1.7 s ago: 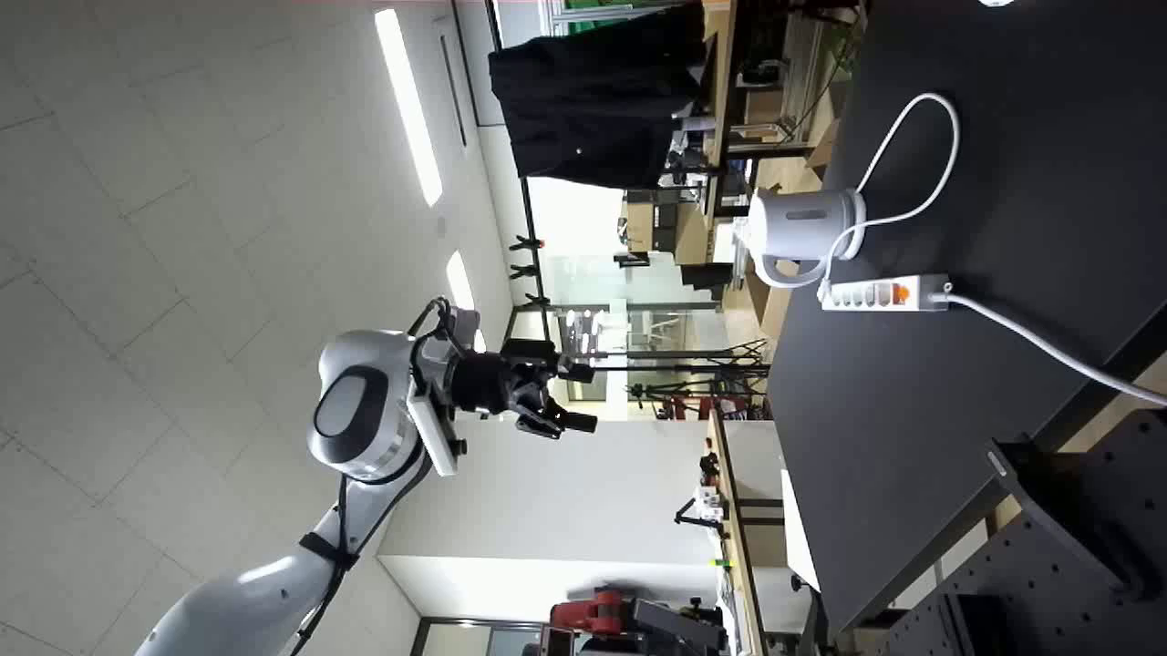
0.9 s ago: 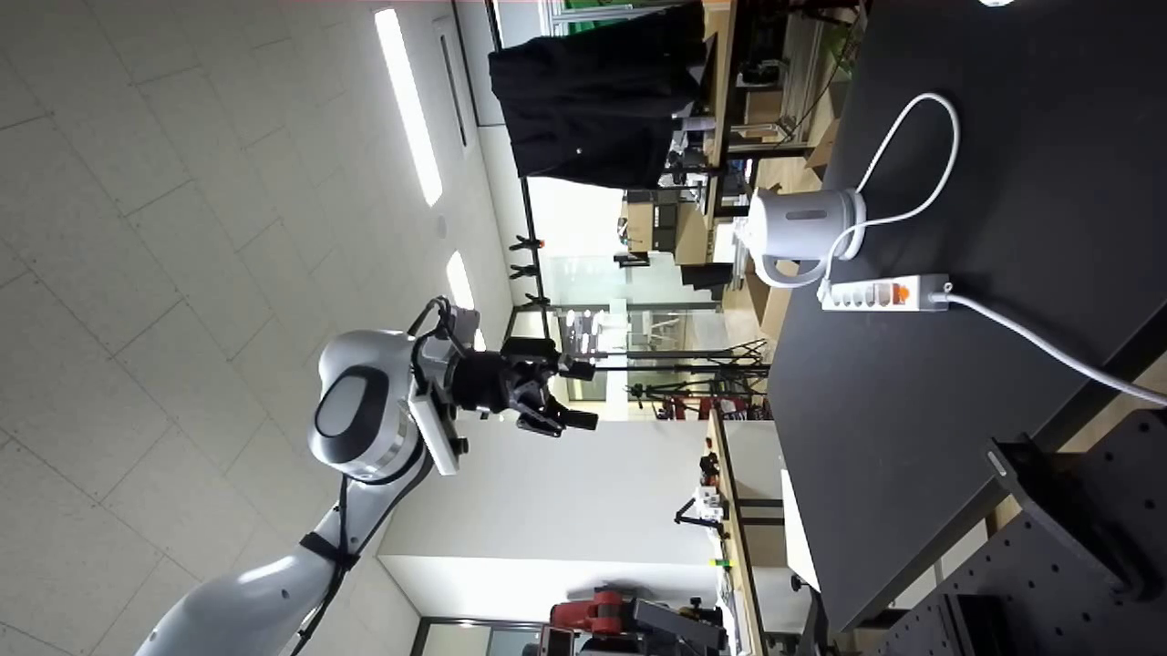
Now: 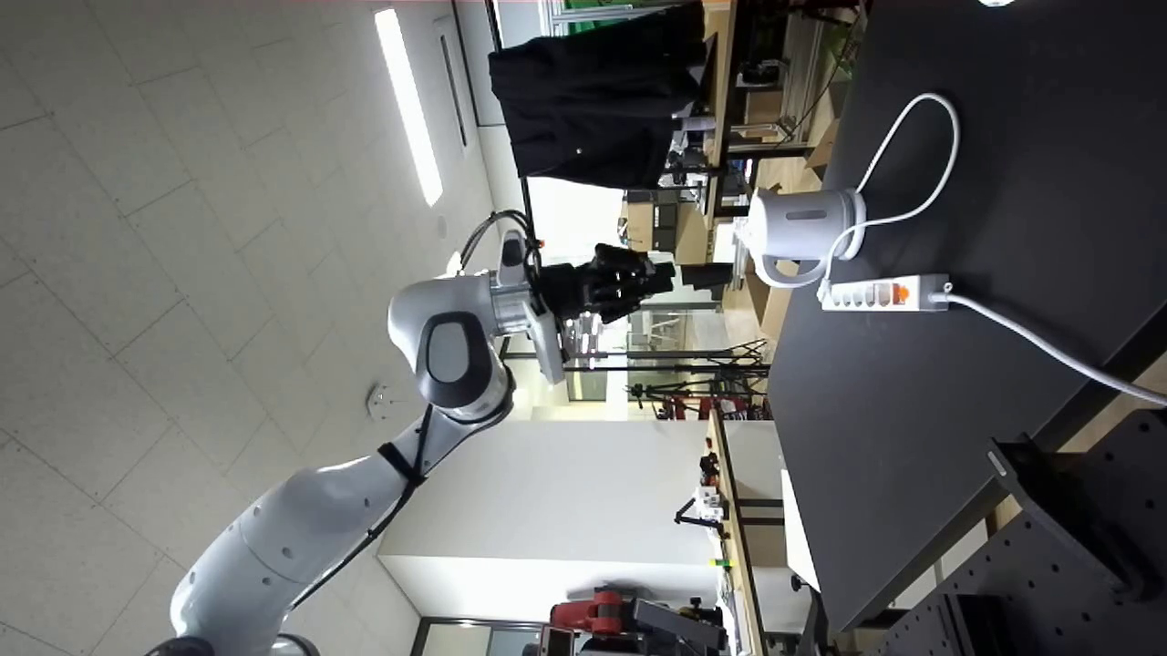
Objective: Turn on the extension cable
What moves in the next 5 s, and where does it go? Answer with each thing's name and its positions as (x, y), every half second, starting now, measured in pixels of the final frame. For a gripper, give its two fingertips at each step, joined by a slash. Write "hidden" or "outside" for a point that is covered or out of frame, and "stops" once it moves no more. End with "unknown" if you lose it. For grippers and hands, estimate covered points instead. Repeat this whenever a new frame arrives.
black two-finger gripper: (673, 270)/(671, 284) (696, 268)/(692, 282) (719, 266)/(712, 279) (764, 266)/(751, 275) (826, 274)/(809, 276) (838, 282)/(826, 282) (843, 286)/(835, 286) (857, 290)/(851, 290) (872, 290)/(866, 290) (885, 290)/(880, 290) (897, 289)/(891, 289)

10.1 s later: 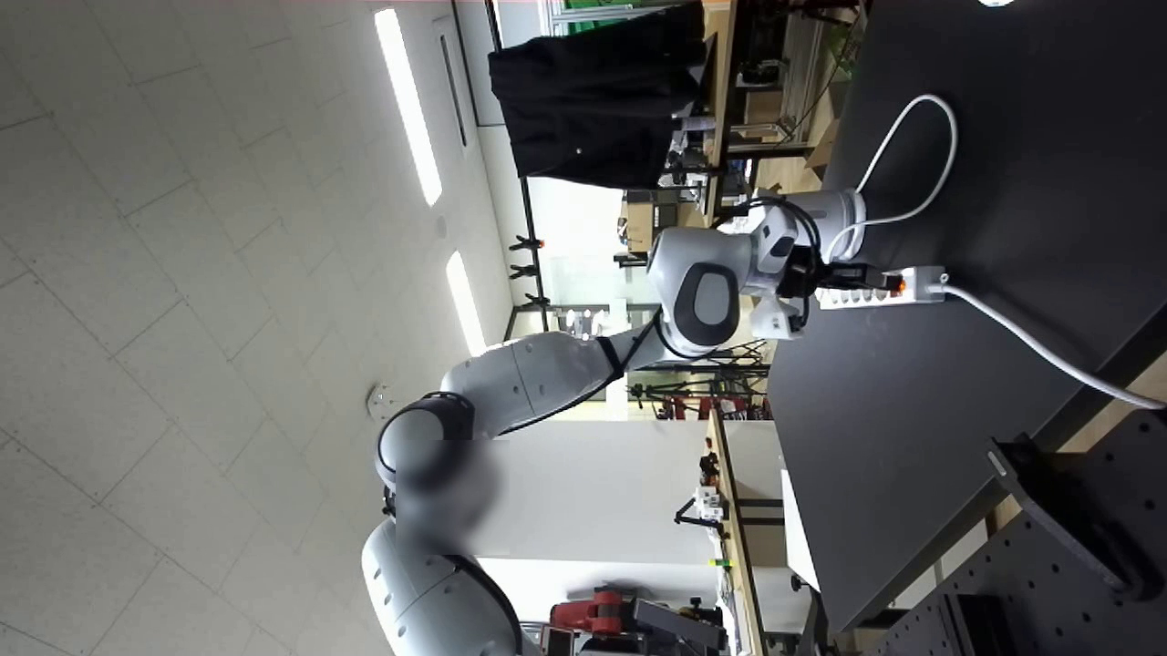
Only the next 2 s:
black two-finger gripper: (903, 282)/(897, 282) (899, 281)/(892, 282) (883, 285)/(866, 292) (865, 290)/(838, 303) (848, 295)/(810, 313)

